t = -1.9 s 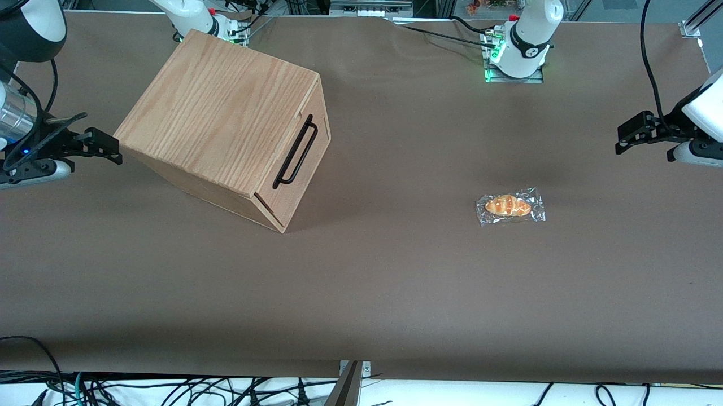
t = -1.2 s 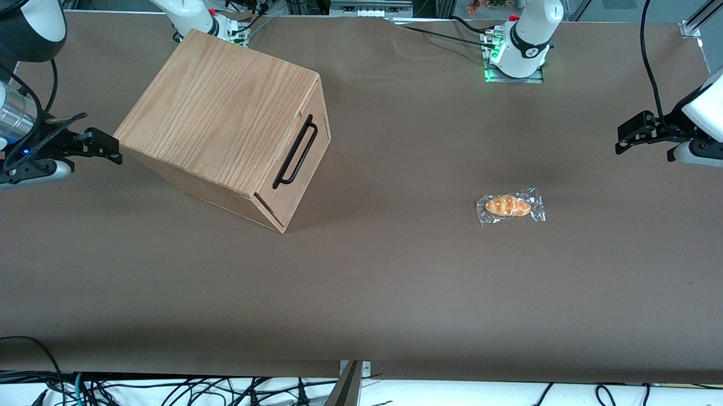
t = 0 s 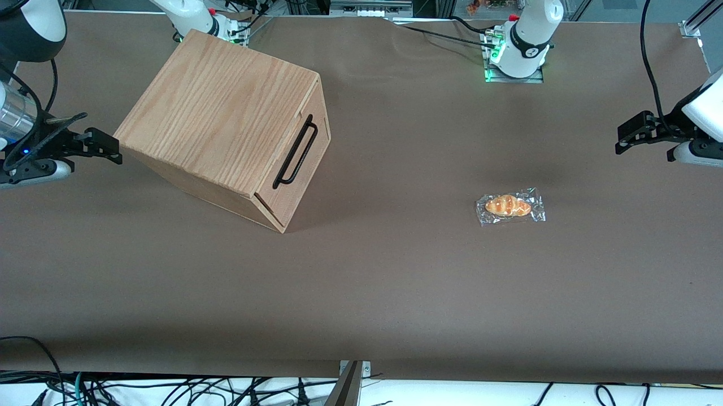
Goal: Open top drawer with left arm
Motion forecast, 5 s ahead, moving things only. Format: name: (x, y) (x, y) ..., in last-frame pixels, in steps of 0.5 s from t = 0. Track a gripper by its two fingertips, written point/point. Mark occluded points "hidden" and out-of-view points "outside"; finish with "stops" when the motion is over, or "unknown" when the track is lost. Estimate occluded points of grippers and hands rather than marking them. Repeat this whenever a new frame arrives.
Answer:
gripper: (619, 149)/(667, 155) (616, 149)/(664, 156) (607, 152)/(653, 158) (524, 157)/(561, 171) (427, 153)/(460, 167) (361, 157)/(393, 170) (335, 158)/(367, 171) (313, 149)/(345, 161) (305, 144)/(337, 156) stops

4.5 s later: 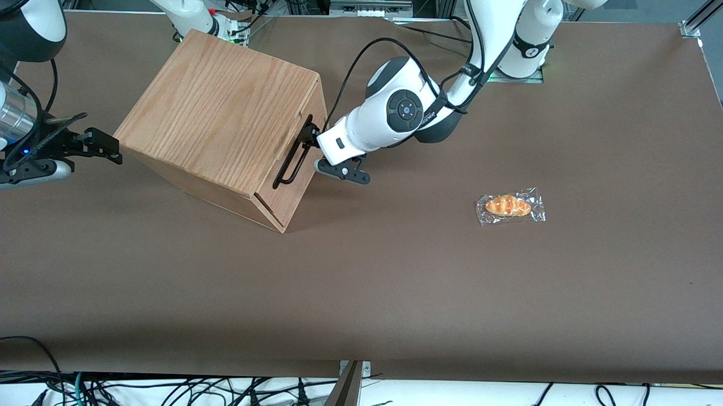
wooden top drawer with black handle: (250, 135) (257, 138) (264, 141) (272, 144) (283, 148) (294, 153) (304, 156) (311, 159) stops
gripper: (304, 145)/(336, 156) (307, 149)/(338, 160) (312, 157)/(344, 167) (321, 168)/(353, 176) (334, 182)/(366, 188) (339, 186)/(371, 192) (348, 193)/(380, 198) (353, 197)/(385, 201) (356, 198)/(387, 203) (364, 201)/(397, 204) (423, 212)/(455, 210)

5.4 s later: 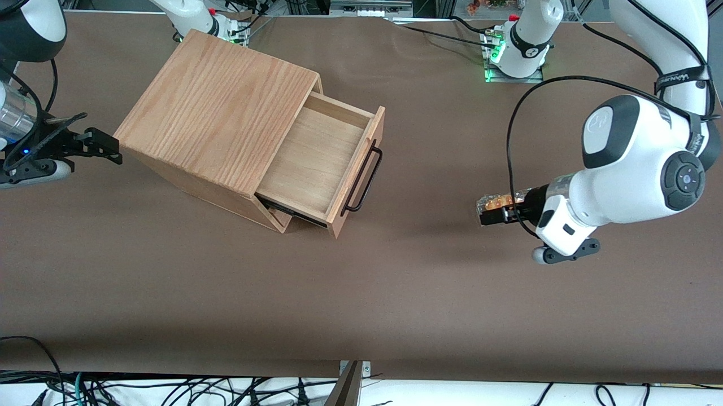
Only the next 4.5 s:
gripper: (482, 219)/(516, 213) (525, 222)/(559, 217) (574, 211)/(612, 213) (615, 176)/(657, 182) (624, 135)/(669, 144) (622, 131)/(670, 140) stops

